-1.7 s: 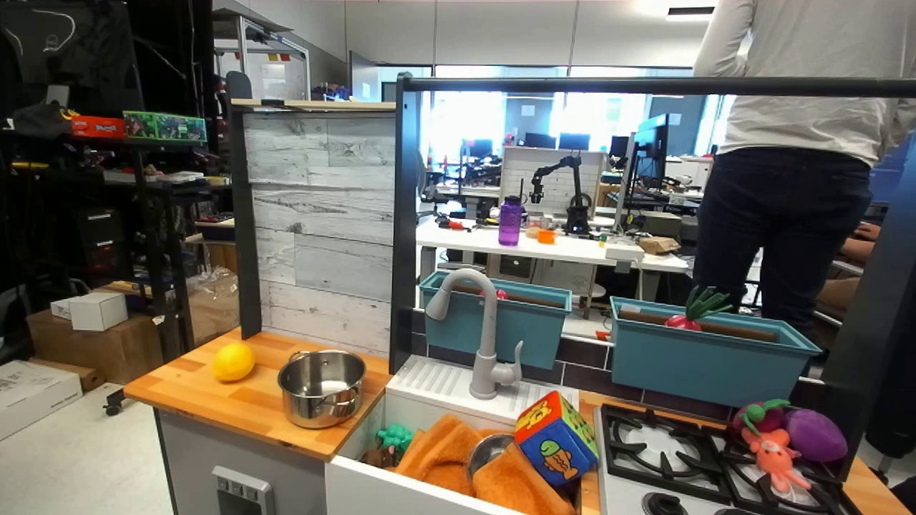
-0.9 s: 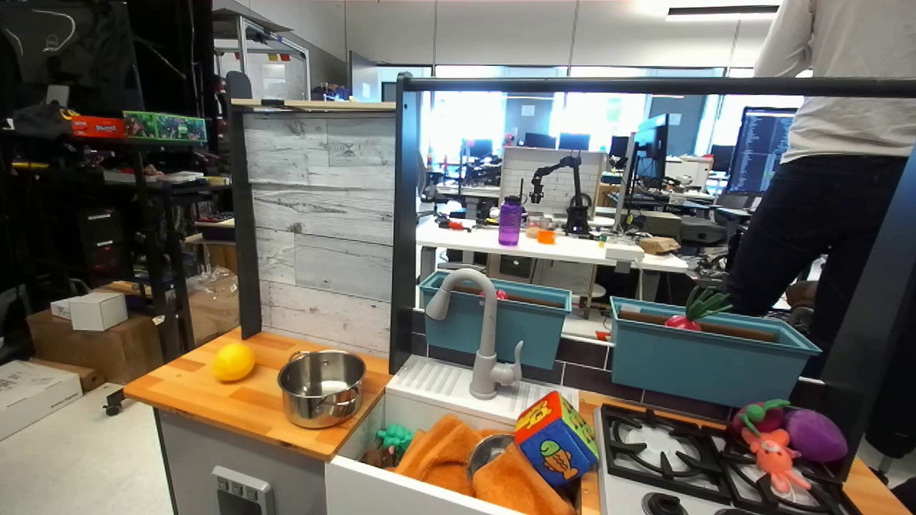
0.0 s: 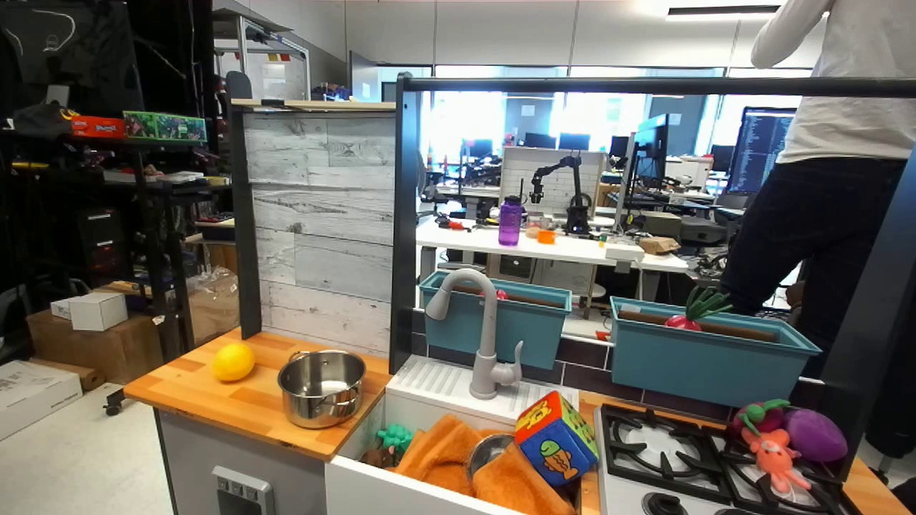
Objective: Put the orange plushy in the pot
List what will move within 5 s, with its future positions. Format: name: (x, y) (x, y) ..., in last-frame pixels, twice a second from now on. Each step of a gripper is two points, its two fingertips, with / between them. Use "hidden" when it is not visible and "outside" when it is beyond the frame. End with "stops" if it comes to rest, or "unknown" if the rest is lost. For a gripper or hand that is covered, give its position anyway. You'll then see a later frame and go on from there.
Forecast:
gripper: outside outside (209, 259)/(107, 248) (320, 324)/(239, 318) (312, 323)/(246, 326) (286, 318)/(221, 326) (290, 299)/(230, 308) (310, 324)/(254, 333) (294, 350)/(237, 360) (281, 346)/(225, 358) (271, 351)/(214, 364)

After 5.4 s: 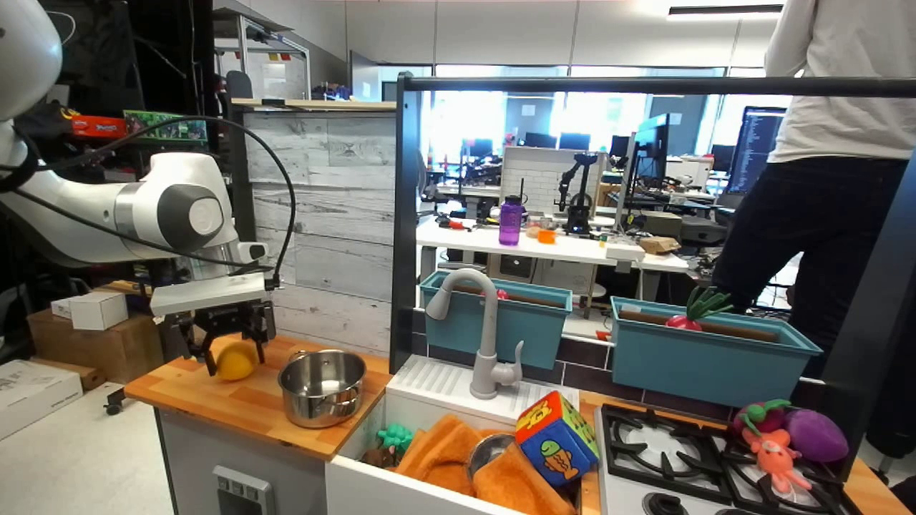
orange plush ball: (236, 362) (249, 347) (261, 332) (277, 324) (301, 331) (319, 337) (326, 335) (326, 347) (324, 371) (320, 381) (318, 383)
gripper: (263, 362)/(215, 373) (251, 369)/(232, 374) (264, 350)/(253, 353) (283, 325)/(272, 328) (302, 333)/(289, 336) (326, 350)/(312, 352) (329, 344)/(316, 346) (338, 343)/(319, 346) (355, 333)/(303, 339) (358, 328)/(298, 335) (363, 307)/(303, 315)

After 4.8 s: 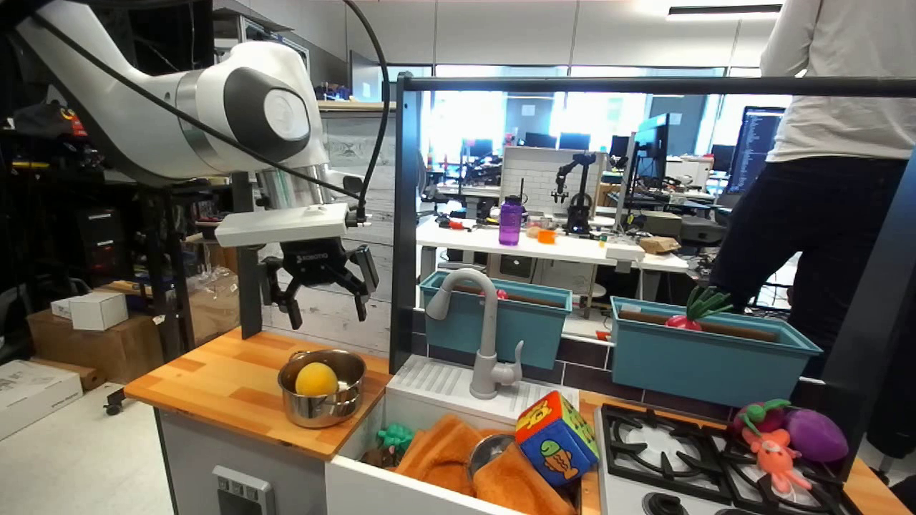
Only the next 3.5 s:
gripper: (360, 321)/(300, 328) (366, 277)/(305, 285) (357, 235)/(290, 244) (346, 213)/(274, 223) stops

